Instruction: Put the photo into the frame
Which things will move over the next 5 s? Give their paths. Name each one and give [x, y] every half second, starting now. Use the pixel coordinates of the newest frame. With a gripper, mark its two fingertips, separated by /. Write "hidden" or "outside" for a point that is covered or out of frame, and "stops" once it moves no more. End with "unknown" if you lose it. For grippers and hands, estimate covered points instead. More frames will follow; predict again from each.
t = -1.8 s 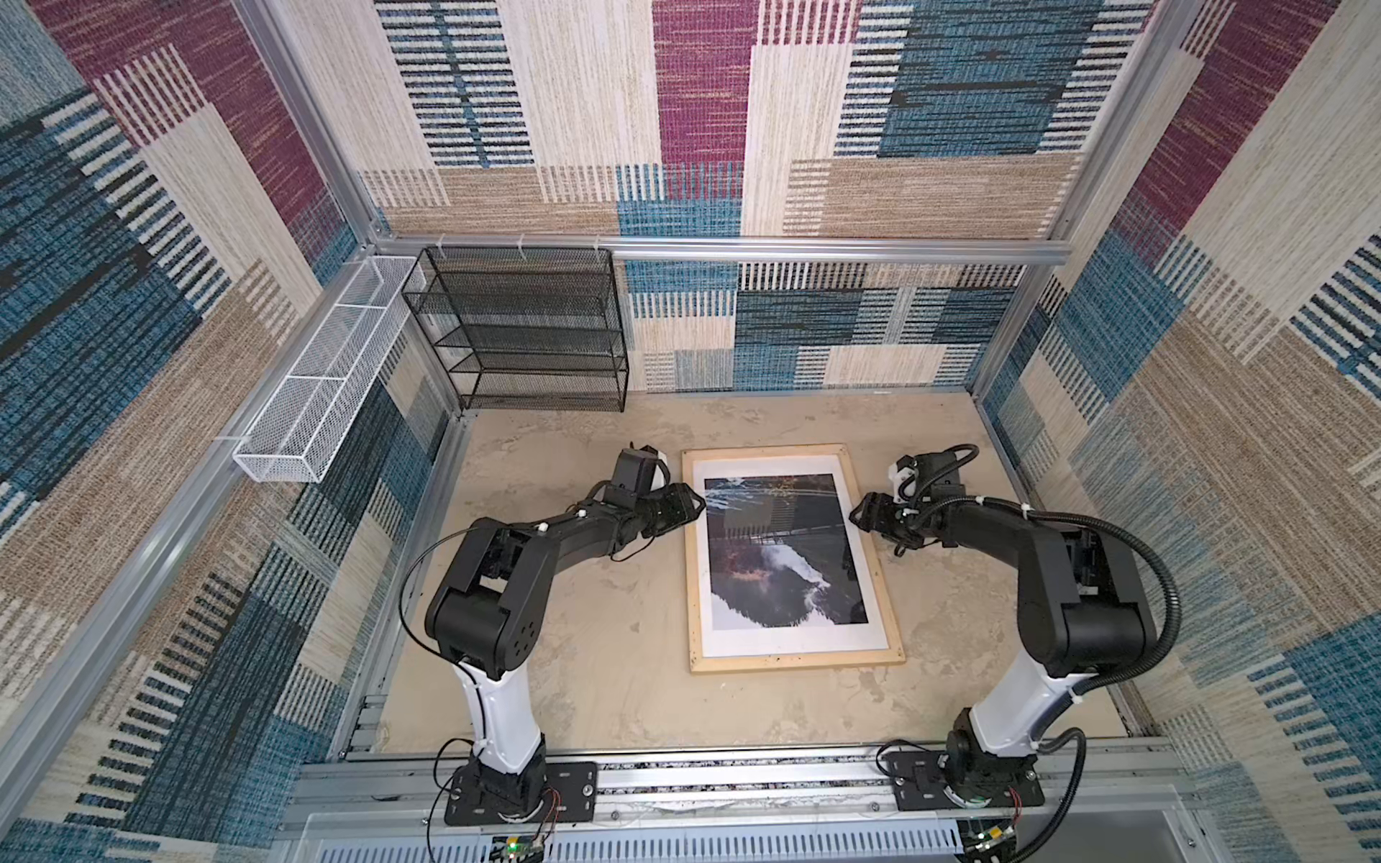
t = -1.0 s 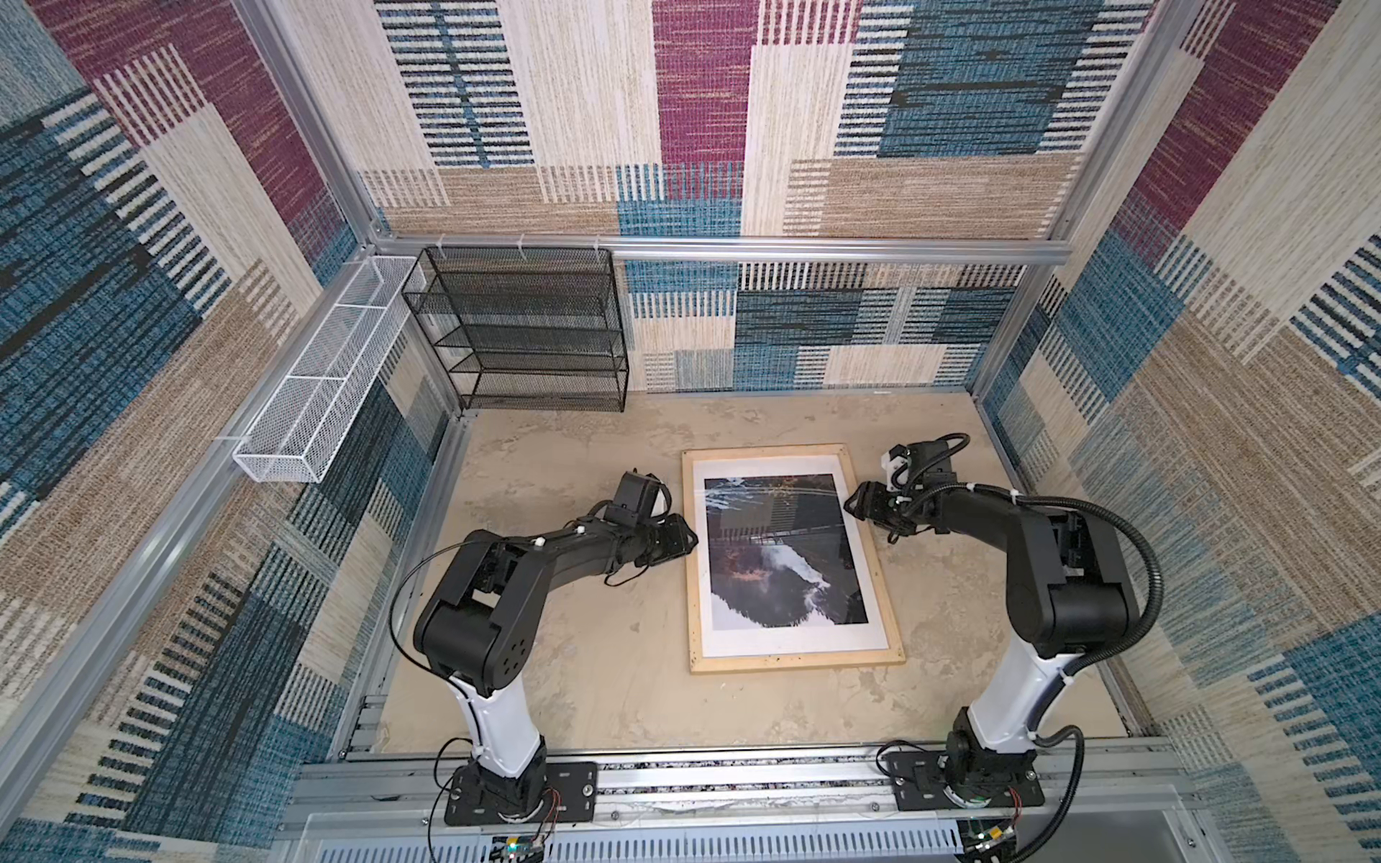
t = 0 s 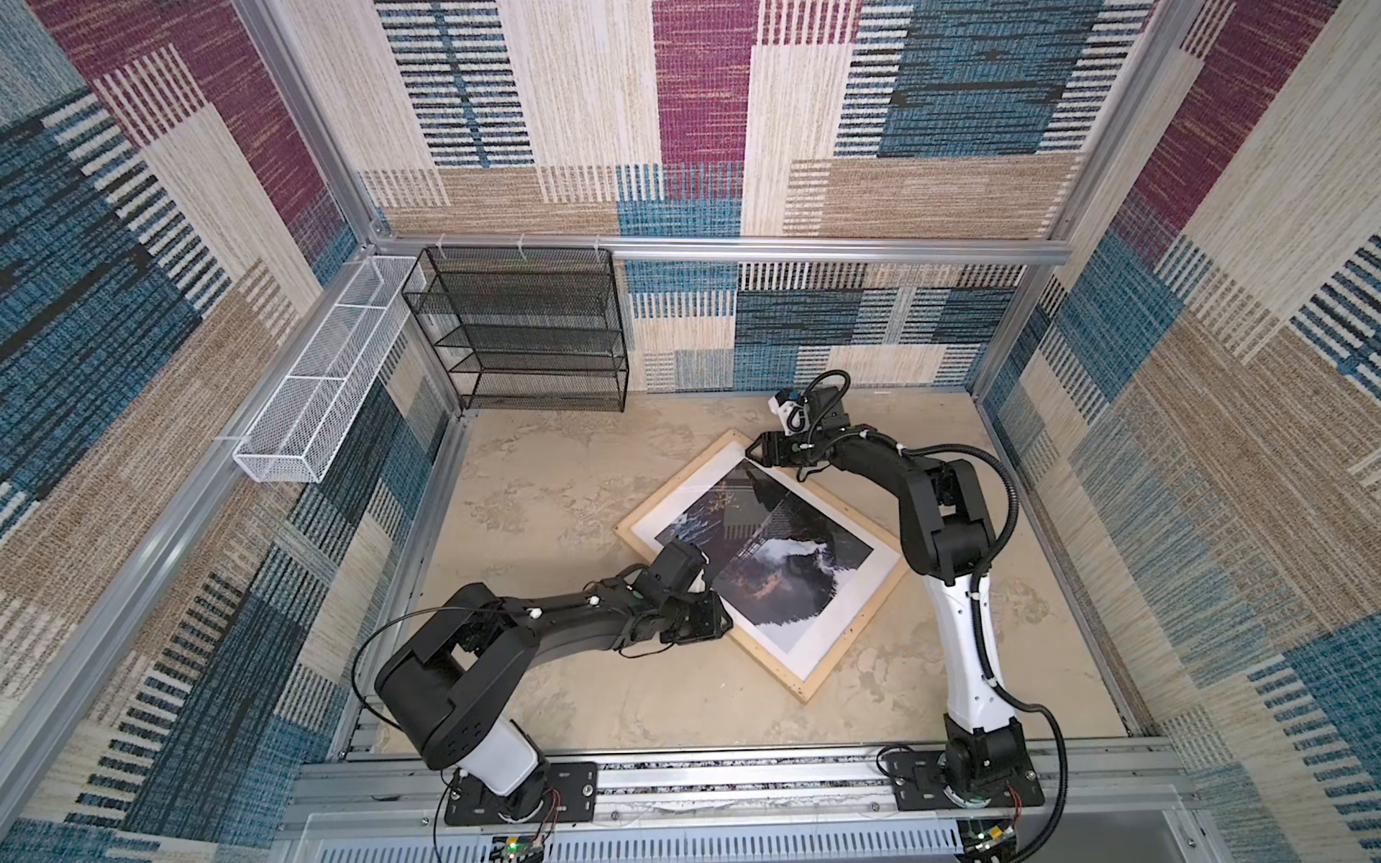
robot's left gripper: [714, 626]/[731, 623] [717, 634]/[740, 635] [717, 569]/[743, 572] [734, 450]/[756, 449] [747, 439]/[768, 438] [735, 439]/[756, 438] [710, 454]/[728, 454] [685, 479]/[702, 481] [667, 521]/[685, 523] [661, 484]/[682, 484] [656, 479]/[678, 479]
robot's right gripper: [746, 455]/[767, 456] [728, 464]/[752, 461] [758, 476]/[787, 476] [781, 558]/[788, 557] [744, 652]/[745, 652] [750, 671]/[750, 671] [769, 655]/[775, 654] [785, 618]/[813, 622] [812, 584]/[851, 595] [818, 576]/[860, 591] [831, 567]/[872, 587]

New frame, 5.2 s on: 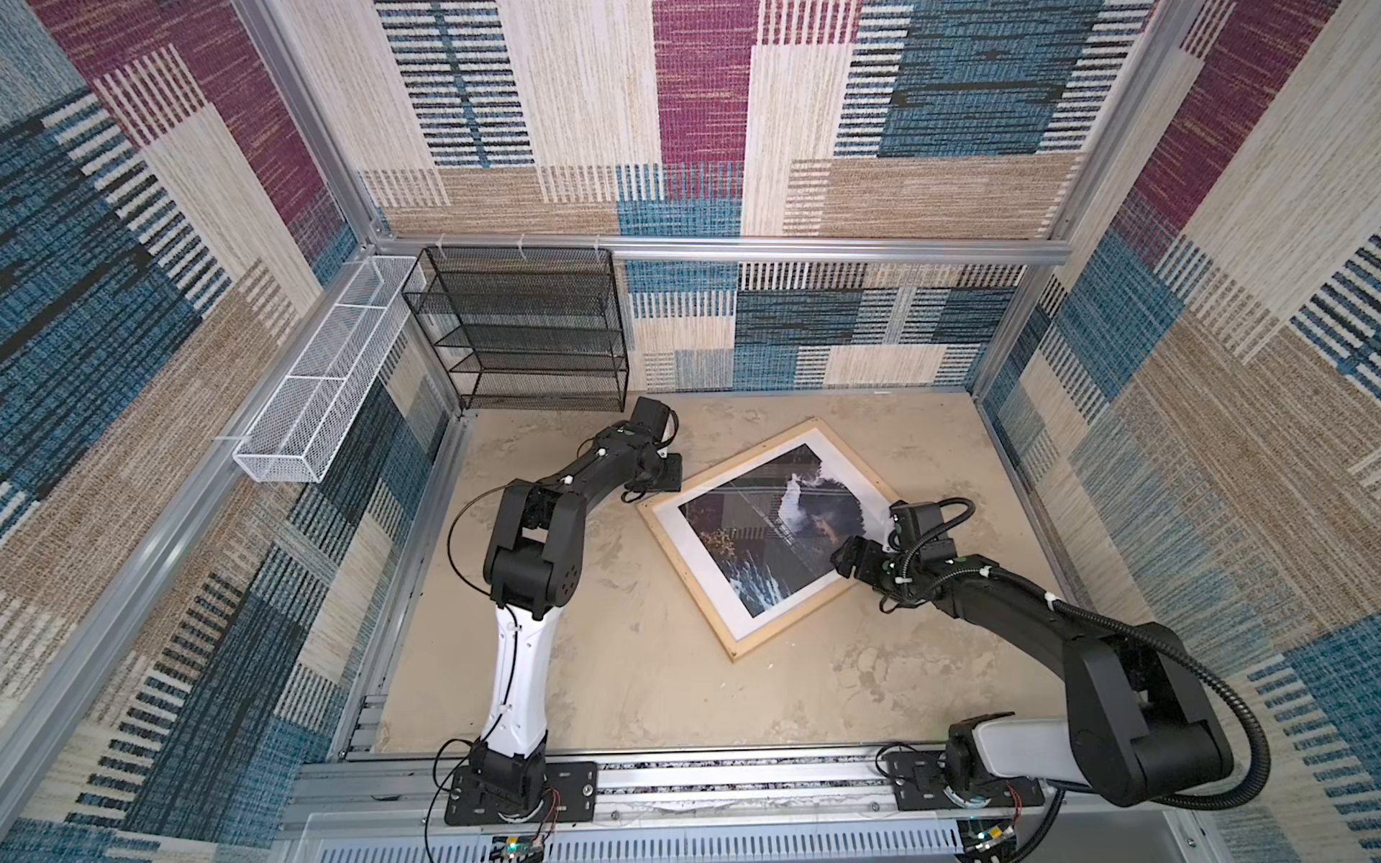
wooden picture frame with waterfall photo: [779, 522] [766, 525] [753, 528] [741, 538] stops
robot's left gripper: [658, 483]/[679, 483] [652, 526]/[672, 524] [642, 588]/[663, 583] [640, 607]/[663, 599] [642, 599]/[665, 592] [617, 493]/[648, 487] [566, 423]/[625, 421] [499, 480]/[559, 472] [459, 541]/[517, 524] [497, 534]/[549, 522] [517, 522]/[568, 516]
robot's right gripper: [833, 559]/[872, 578] [824, 536]/[862, 553] [810, 530]/[844, 541] [800, 543]/[831, 552] [797, 536]/[827, 544] [833, 453]/[872, 463] [881, 398]/[936, 408] [924, 437]/[984, 451] [922, 464]/[982, 475] [910, 475]/[969, 481] [880, 495]/[935, 490]

